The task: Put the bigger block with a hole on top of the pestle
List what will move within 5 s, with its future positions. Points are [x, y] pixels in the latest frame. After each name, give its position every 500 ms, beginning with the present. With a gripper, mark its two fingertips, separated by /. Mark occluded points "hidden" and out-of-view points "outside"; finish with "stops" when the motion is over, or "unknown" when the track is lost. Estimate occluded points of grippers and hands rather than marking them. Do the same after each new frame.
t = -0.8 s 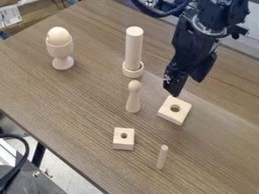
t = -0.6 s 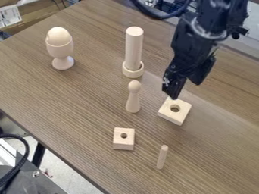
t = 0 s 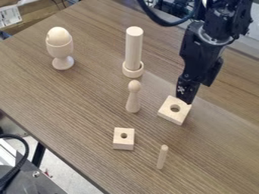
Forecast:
bigger wooden block with hole: [174, 110] [174, 110] [174, 110] [174, 110] [174, 111] [173, 112] [172, 101] [172, 89] [172, 76] [169, 72] [155, 71]
black robot gripper: [185, 101]/[204, 84] [180, 105]/[199, 90] [177, 107]/[195, 92] [174, 111]/[191, 96] [169, 116]/[186, 101] [167, 120]/[182, 104] [167, 111]/[181, 94] [166, 99]/[182, 81] [166, 86]/[182, 68] [162, 83]/[178, 64] [149, 83]/[164, 63]

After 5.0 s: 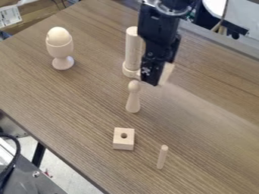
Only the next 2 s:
bigger wooden block with hole: [155, 71] [146, 68] [142, 69] [138, 71] [137, 77]
black robot gripper: [149, 83]/[164, 63] [140, 78]/[154, 59] [136, 80]/[149, 61] [133, 82]/[146, 63] [132, 86]/[145, 68]

